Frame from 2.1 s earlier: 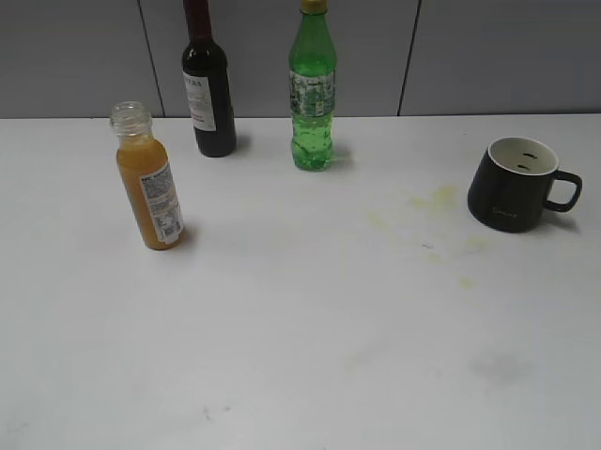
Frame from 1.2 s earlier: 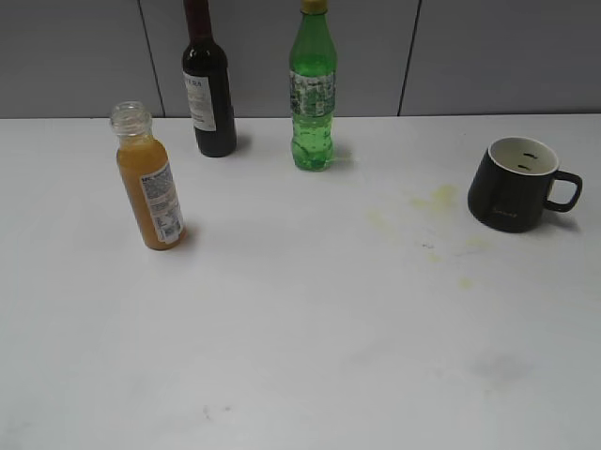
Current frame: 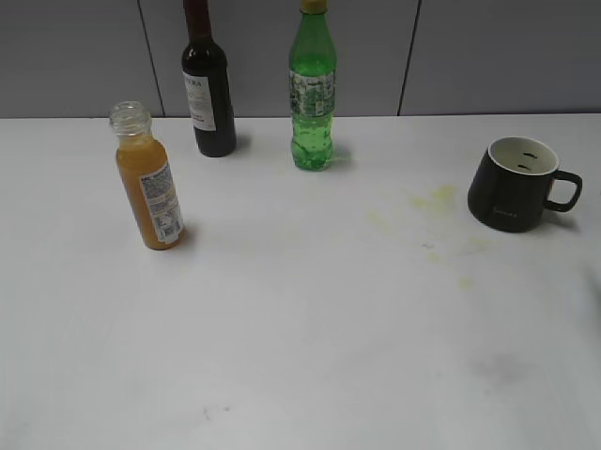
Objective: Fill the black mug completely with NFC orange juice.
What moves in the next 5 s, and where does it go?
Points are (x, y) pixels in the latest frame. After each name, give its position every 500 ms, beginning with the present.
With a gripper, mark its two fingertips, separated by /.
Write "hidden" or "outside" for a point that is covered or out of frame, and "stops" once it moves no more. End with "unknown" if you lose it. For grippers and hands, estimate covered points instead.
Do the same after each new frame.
black mug: (518, 185) (518, 185) (518, 185) (518, 185) (518, 185) (518, 185) (511, 189) (438, 146) (318, 193) (310, 252) (315, 249)
robot's right gripper: outside outside (599, 213)/outside (581, 200)/outside (580, 189)/outside (570, 182)/outside (573, 179)/(578, 179) (494, 116)/(500, 116) (367, 146)/(373, 145) (365, 215)/(370, 214) (361, 213)/(382, 211)

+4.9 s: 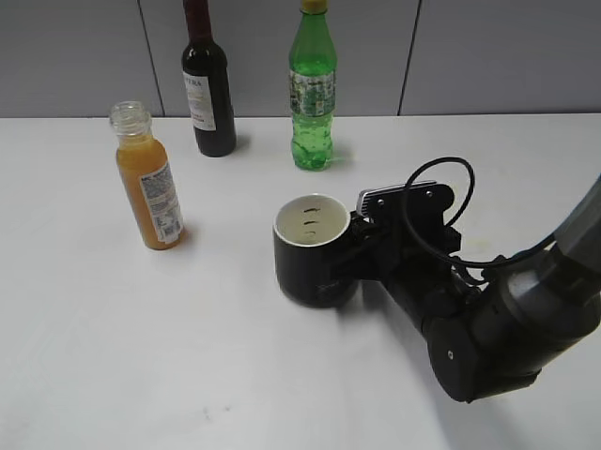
robot's right gripper: (362, 213)/(379, 212) (373, 245)/(412, 239) (404, 188)/(468, 181) (448, 240)/(517, 223) (465, 255)/(532, 234) (434, 258)/(494, 226) (470, 372)/(519, 324) outside outside outside outside

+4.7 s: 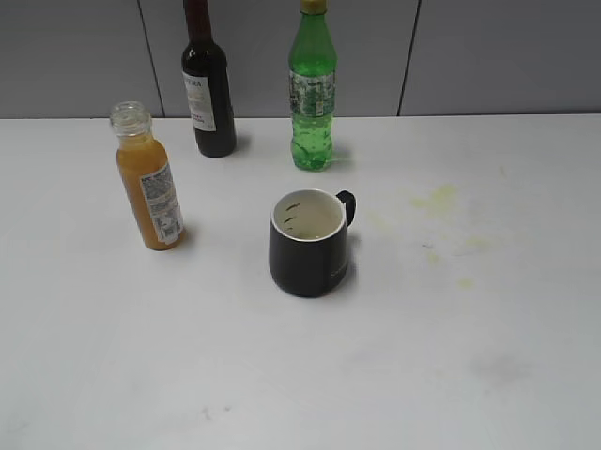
robot's left gripper: outside outside outside outside outside outside outside outside/(26, 153) (75, 183)/(129, 205) (118, 177)/(168, 195) (147, 182)/(192, 198)

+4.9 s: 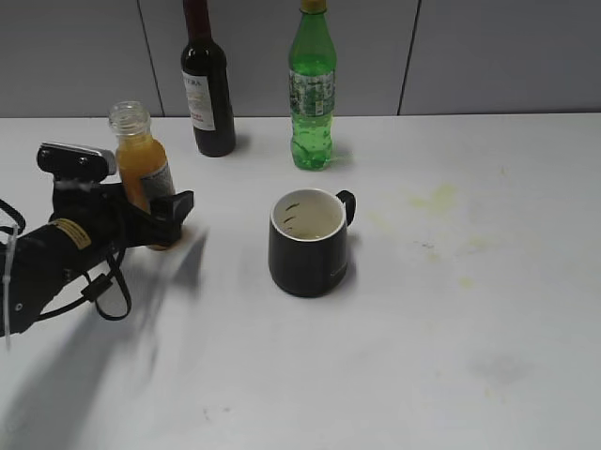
NFC orange juice bottle: (147, 179) (147, 178) (159, 166) (180, 144) (214, 141) (236, 150) (238, 154) (242, 153) (242, 142) (242, 137) (241, 134)
robot's left gripper: (144, 182)/(190, 198) (158, 182)/(190, 193) (162, 182)/(193, 194) (177, 139)/(208, 155) (227, 149)/(251, 176) (233, 149)/(252, 183) (237, 145)/(251, 181) (244, 124)/(253, 162) (241, 101)/(248, 139) (239, 89)/(245, 126) (238, 85)/(243, 123)

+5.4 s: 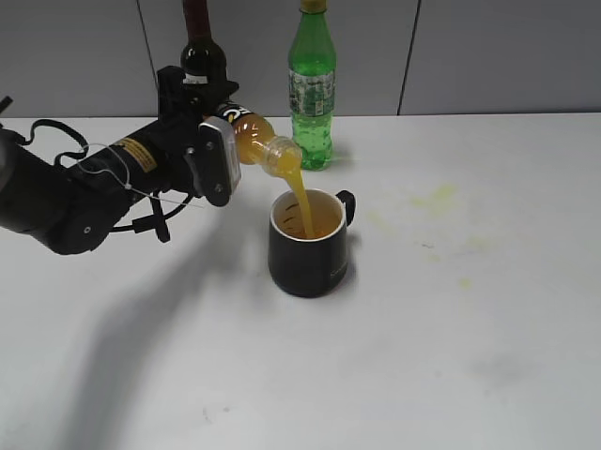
NFC orange juice bottle: (240, 130) (240, 130) (240, 129) (239, 128) (239, 127) (239, 124) (237, 116) (237, 112) (238, 111) (239, 107) (212, 88)
robot's left gripper: (236, 84)/(239, 121) (238, 84)/(238, 120) (238, 83)/(238, 118) (239, 80)/(238, 114) (240, 79)/(237, 112) (241, 71)/(236, 103) (241, 58)/(233, 86) (246, 58)/(235, 84) (253, 59)/(240, 82) (245, 53)/(238, 83) (208, 62)/(236, 97)

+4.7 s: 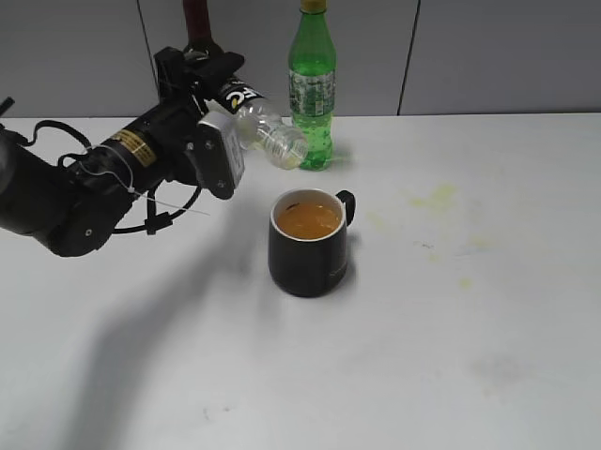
NFC orange juice bottle: (244, 110) (194, 75) (139, 96) (117, 132) (114, 140) stops
robot's left gripper: (240, 58)/(245, 94) (186, 67)/(221, 91) (141, 108)/(178, 116) (109, 141)/(144, 147) (117, 159)/(157, 165) (115, 166)/(163, 173) (97, 184)/(150, 192) (36, 199)/(97, 206) (11, 218)/(72, 228) outside/(22, 300) outside

